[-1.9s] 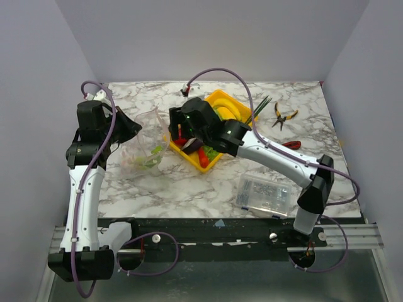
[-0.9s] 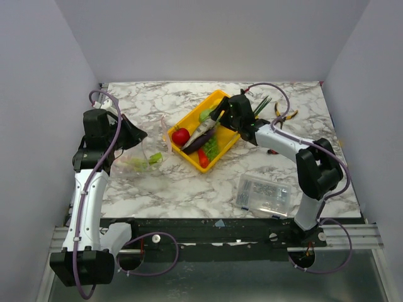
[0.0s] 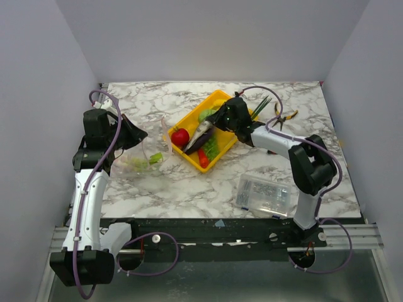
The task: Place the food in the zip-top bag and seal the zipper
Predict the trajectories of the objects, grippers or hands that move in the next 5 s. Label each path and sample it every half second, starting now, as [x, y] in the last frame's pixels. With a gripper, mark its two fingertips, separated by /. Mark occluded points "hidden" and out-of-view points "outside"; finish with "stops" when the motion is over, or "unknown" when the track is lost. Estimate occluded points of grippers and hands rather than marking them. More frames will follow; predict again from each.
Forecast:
clear zip-top bag: [141, 153] [142, 154] [142, 154] [143, 151] [145, 149] stops
grey toy fish: [200, 133] [189, 113] [175, 121] [164, 137] [151, 149] [150, 152] stops
green celery stalk: [145, 161] [147, 161] [148, 161] [150, 160] [152, 163] [154, 162] [153, 162] stops
robot's right gripper: [209, 119]/[211, 121] [202, 98]/[205, 98] [186, 108]/[189, 107] [169, 131]/[173, 130] [157, 134]/[174, 130] [167, 123]/[187, 119] [195, 118]/[211, 120] [208, 124]/[221, 131] [208, 124]/[217, 130] [208, 127]/[214, 131] [216, 124]/[219, 127]

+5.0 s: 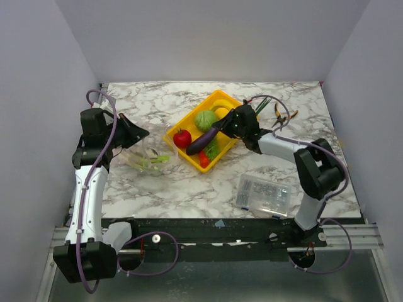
grey toy fish: [147, 154] [148, 155] [149, 157] [153, 159] [154, 164] stops
purple eggplant: [202, 142] [204, 125] [177, 135] [166, 138] [164, 152] [160, 149] [158, 148] stops
green grape bunch: [211, 147] [211, 146] [211, 145] [211, 145] [211, 145] [211, 145] [211, 145] [211, 146] [211, 147] [214, 138] [193, 126]
green celery stalk: [150, 163] [152, 164] [152, 166] [159, 167] stops
robot's left gripper: [147, 131]/[147, 131] [150, 132]/[151, 132] [152, 137]/[152, 137] [153, 138]/[153, 137] [152, 133]/[153, 133] [151, 133]/[151, 133] [143, 133]/[144, 133] [142, 134]/[142, 134] [142, 135]/[143, 134] [144, 136]/[144, 135] [147, 135]/[147, 135]
robot's right gripper: [215, 125]/[218, 127] [224, 102]/[228, 103] [188, 116]/[193, 114] [172, 126]/[177, 123] [163, 135]/[179, 127] [188, 121]/[205, 118] [199, 127]/[215, 126] [203, 140]/[217, 137] [211, 144]/[213, 143] [214, 129]/[215, 129] [195, 112]/[195, 112]

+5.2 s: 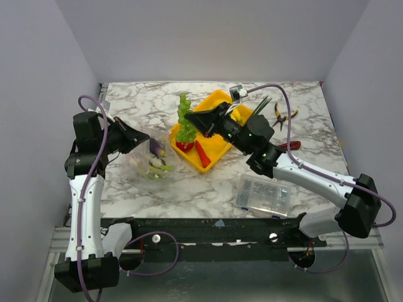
green grape bunch: [185, 121] [161, 142] [150, 150] [157, 154] [153, 158] stops
red tomato: [184, 142] [184, 142] [184, 142] [184, 142] [184, 142] [184, 142] [184, 142] [185, 142] [185, 142] [185, 143] [172, 151]
robot's right gripper: [187, 114]/[187, 114] [163, 135]/[163, 135] [145, 150]/[153, 146] [159, 144]/[170, 141] [185, 130]/[199, 127] [211, 122]/[228, 119] [186, 135]/[202, 131] [179, 141]/[195, 138] [179, 142]/[192, 140] [186, 131]/[198, 129] [168, 156]/[178, 147]

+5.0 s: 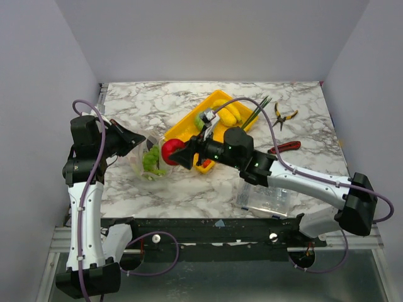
clear zip-top bag: [149, 156] [151, 156] [151, 156] [151, 155] [150, 155] [145, 148] [139, 151] [139, 155] [141, 153] [143, 152] [145, 152]
purple eggplant: [152, 145] hidden [155, 144] [155, 145] [155, 146] [152, 147] [145, 153] [145, 155] [147, 154] [148, 154] [150, 153]
green grape bunch: [150, 159] [153, 161] [154, 162] [155, 161] [156, 160] [150, 154] [147, 163] [149, 169] [151, 169] [153, 168] [155, 166]
red tomato: [173, 152] [157, 149] [156, 152] [158, 157] [159, 160] [150, 156] [136, 161] [133, 162] [133, 158] [133, 153] [134, 152]
green celery stalk: [155, 173] [156, 172] [157, 172] [156, 172] [156, 173] [153, 166] [145, 171] [142, 176] [141, 174] stops
robot's left gripper: [143, 137]/[144, 136] [145, 135]/[146, 135] [148, 133]/[148, 133] [149, 134]/[149, 134] [149, 133]/[149, 133] [138, 131]/[138, 131] [123, 138]/[123, 138] [117, 133]/[117, 133] [131, 136]/[131, 135] [134, 132]/[134, 131] [135, 129]/[136, 129]
robot's right gripper: [171, 153]/[181, 145] [150, 155]/[161, 147] [144, 154]/[159, 146] [157, 147]/[176, 139] [173, 160]/[185, 155] [159, 140]/[159, 140] [143, 136]/[143, 136] [132, 138]/[132, 138] [146, 140]/[154, 137] [193, 126]/[212, 121] [197, 149]/[211, 146]

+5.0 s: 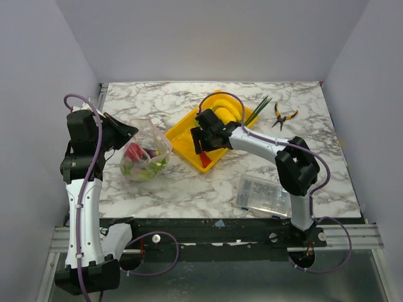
clear zip-top bag: [145, 152] [147, 152] [149, 152] [149, 153] [150, 154] [150, 157] [149, 159] [150, 159] stops
purple eggplant: [150, 153] [152, 153] [154, 154] [155, 155] [156, 155] [156, 156] stops
green grape bunch: [156, 166] [158, 166] [160, 166] [160, 168] [161, 170] [160, 172] stops
red-orange carrot: [203, 154] [201, 149] [202, 143] [211, 127] [195, 124] [172, 132] [158, 145] [152, 156] stops
robot's left gripper: [136, 128]/[136, 128] [140, 127]/[141, 127] [143, 129]/[143, 129] [143, 130]/[143, 130] [146, 134]/[146, 134] stops
robot's right gripper: [197, 151]/[211, 147] [197, 154]/[200, 153] [200, 139]/[201, 139] [209, 126]/[211, 126] [201, 114]/[202, 114] [161, 139]/[163, 138] [157, 139]/[160, 137] [146, 145]/[158, 142] [176, 128]/[192, 125] [216, 121]/[233, 118] [224, 125]/[238, 118]

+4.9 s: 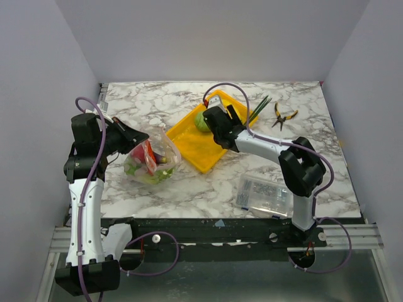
clear zip-top bag: [152, 157] [154, 159] [162, 167] [162, 168] [161, 167] [161, 167] [163, 169] [170, 178] [173, 181] [169, 185] [173, 178]
purple eggplant: [158, 158] [159, 159] [167, 166] [167, 166] [166, 166] [166, 166] [166, 166] hidden hidden hidden hidden
green grape bunch: [161, 174] [162, 176] [163, 185] [161, 186] [161, 186] [161, 186] [161, 186] hidden hidden hidden hidden
red tomato: [140, 154] [142, 156] [152, 163] [153, 164] [152, 164] [152, 164] [153, 165] [158, 170] [160, 165] [158, 167] [162, 163]
red-orange carrot: [150, 157] [153, 159] [160, 169] [159, 169] [159, 169] [159, 169] [160, 168] [166, 169] [170, 171] [171, 176] [180, 177]
green celery stalk: [146, 176] [148, 177] [160, 183] [160, 183] [159, 182] [159, 182] [161, 185] [169, 194] [173, 198] [169, 205] [170, 194]
robot's left gripper: [147, 135]/[147, 134] [152, 139]/[152, 138] [167, 154]/[167, 154] [165, 153]/[165, 152] [163, 153]/[164, 153] [163, 152]/[163, 152] [163, 152]/[163, 152] [176, 178]/[176, 178] [176, 182]/[176, 182] [173, 189]/[173, 189] [177, 173]/[178, 173]
robot's right gripper: [223, 126]/[237, 119] [228, 126]/[242, 118] [224, 125]/[238, 117] [221, 124]/[235, 115] [224, 120]/[234, 114] [223, 121]/[232, 116] [222, 125]/[232, 121] [221, 125]/[231, 121] [218, 124]/[228, 122] [215, 128]/[225, 126] [215, 127]/[225, 125]

